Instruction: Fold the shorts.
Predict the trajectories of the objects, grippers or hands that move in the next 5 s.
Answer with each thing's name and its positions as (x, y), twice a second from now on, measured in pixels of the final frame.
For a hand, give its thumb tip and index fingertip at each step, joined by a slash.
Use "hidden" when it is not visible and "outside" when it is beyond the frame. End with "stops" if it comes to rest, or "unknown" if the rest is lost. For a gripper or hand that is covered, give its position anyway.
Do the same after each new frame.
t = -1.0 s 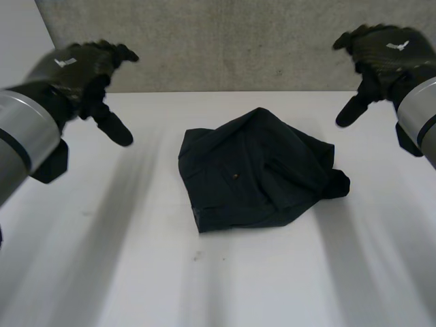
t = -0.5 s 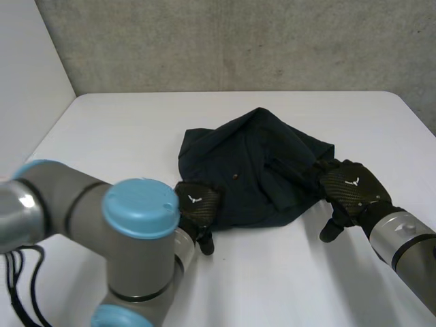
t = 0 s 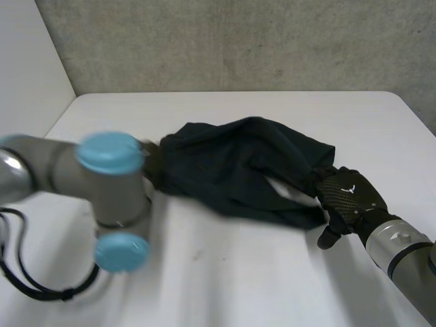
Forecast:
dark shorts: (245, 169) (63, 189) (153, 191) (159, 187) (165, 183) (170, 180) (190, 189) (210, 198) (230, 208) (222, 80) (219, 73)
left robot hand: (161, 187)/(166, 166) (53, 55)/(49, 29) (235, 179)/(258, 123) (195, 195)/(213, 152) (156, 211)/(168, 182) (116, 228)/(123, 211) (121, 207)/(129, 188) (127, 186)/(134, 166) (132, 166)/(140, 143) outside outside
right robot hand: (321, 246)/(304, 180) (320, 248)/(299, 185) (322, 246)/(302, 182) (297, 230)/(276, 177) (273, 215)/(250, 172) (249, 199)/(224, 167) (272, 182)/(248, 153) (296, 165)/(273, 139) (319, 149)/(297, 125) outside outside

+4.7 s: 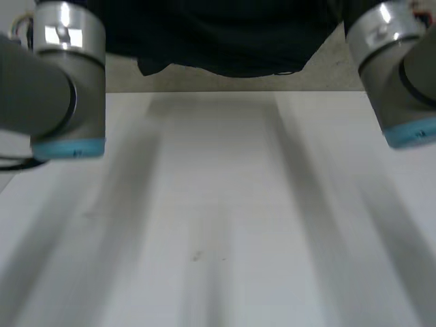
dark shorts: (218, 29) (220, 103) (223, 177) (223, 190) (223, 183) (222, 182) (221, 175) (217, 176) (214, 186) (217, 188) (218, 186)
left robot hand: outside outside (121, 257)/(131, 219) (132, 282)/(149, 248) (140, 258)/(154, 231) (140, 229)/(152, 206) (131, 200)/(143, 178) (124, 184)/(136, 162) (131, 214)/(146, 179) (151, 287)/(170, 244) (155, 287)/(168, 260)
right robot hand: outside outside (332, 232)/(316, 202) (325, 256)/(309, 228) (319, 233)/(303, 205) (320, 222)/(301, 193) (306, 229)/(290, 196) (294, 233)/(281, 200) (308, 225)/(290, 196) (324, 228)/(307, 191) (322, 227)/(307, 195)

